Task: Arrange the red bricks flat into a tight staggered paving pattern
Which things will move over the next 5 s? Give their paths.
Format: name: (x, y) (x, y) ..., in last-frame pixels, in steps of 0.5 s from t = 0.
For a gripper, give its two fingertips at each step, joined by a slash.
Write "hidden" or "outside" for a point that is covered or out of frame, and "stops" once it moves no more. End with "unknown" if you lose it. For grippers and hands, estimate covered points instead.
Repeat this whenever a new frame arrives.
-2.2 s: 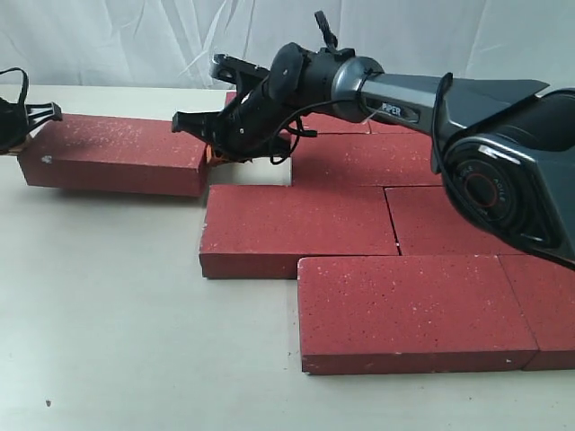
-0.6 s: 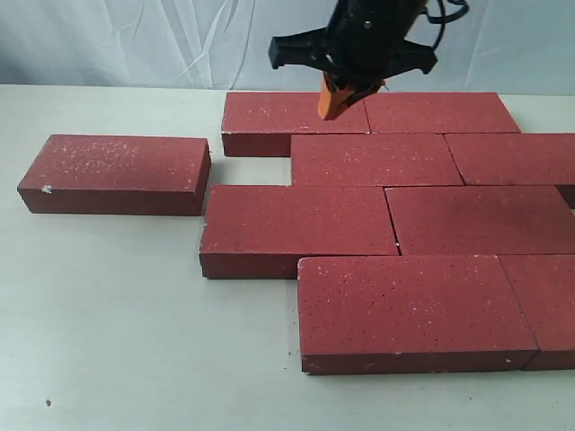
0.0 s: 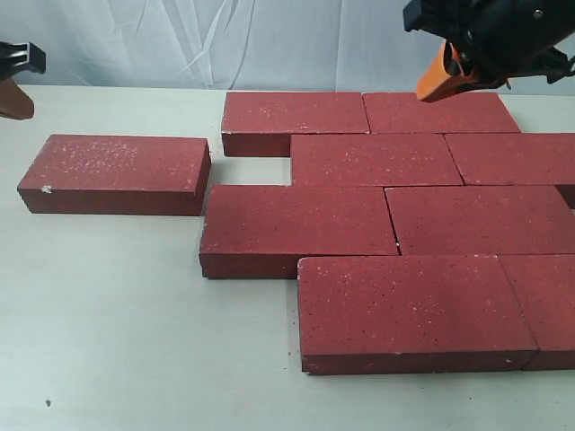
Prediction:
red brick with white chip: (116, 174) (116, 174) (116, 174) (117, 172) (118, 169) (119, 167) (126, 168) (145, 169) (146, 169) (146, 169) (157, 170)
robot's left gripper: (29, 109)/(29, 109) (92, 127)/(93, 127) (147, 193)/(147, 193) (154, 192)/(154, 192) (147, 144)/(147, 144) (45, 96)/(46, 96) (56, 136)/(57, 136) (80, 139)/(80, 139) (52, 126)/(52, 126) (57, 158)/(58, 158) (75, 162)/(75, 162)
robot's right gripper: (420, 94)/(420, 94) (410, 104)/(410, 104) (405, 101)/(405, 101) (406, 100)/(406, 100) (406, 100)/(406, 100) (406, 100)/(406, 100) (400, 116)/(400, 116) stops

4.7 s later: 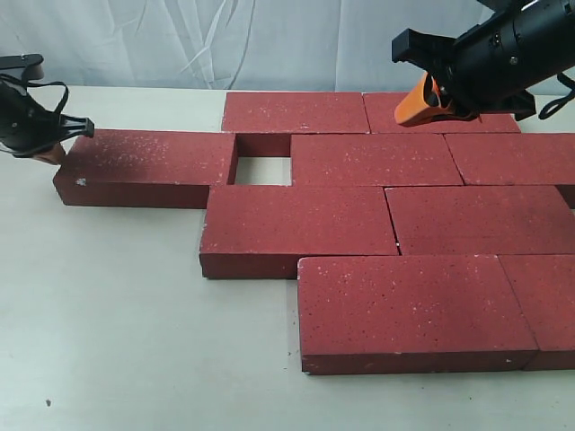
red brick with white chip: (146, 169) (164, 170) (182, 172) (199, 173) (206, 171) stops
robot's left gripper: (66, 159)/(66, 159) (80, 163)/(80, 163) (97, 172)/(98, 172) (126, 190)/(126, 190) (137, 186)/(137, 186) (131, 187)/(131, 187) (126, 188)/(126, 188) (107, 155)/(107, 155) (92, 126)/(92, 126) (52, 104)/(52, 104) outside/(0, 112)
robot's right gripper: (399, 116)/(399, 116) (399, 116)/(399, 116) (399, 116)/(399, 116) (399, 116)/(399, 116) (399, 116)/(399, 116) (399, 117)/(399, 117) (399, 117)/(399, 117) (399, 118)/(399, 118) (416, 129)/(416, 129) (461, 145)/(461, 145) (523, 177)/(523, 177)

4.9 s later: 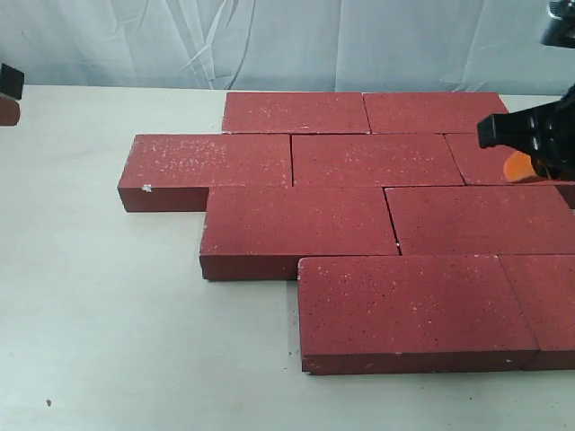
robot's left gripper: (10, 111)/(10, 111) outside outside stops
robot's right gripper: (511, 174)/(511, 174) outside outside outside outside outside outside outside outside outside outside

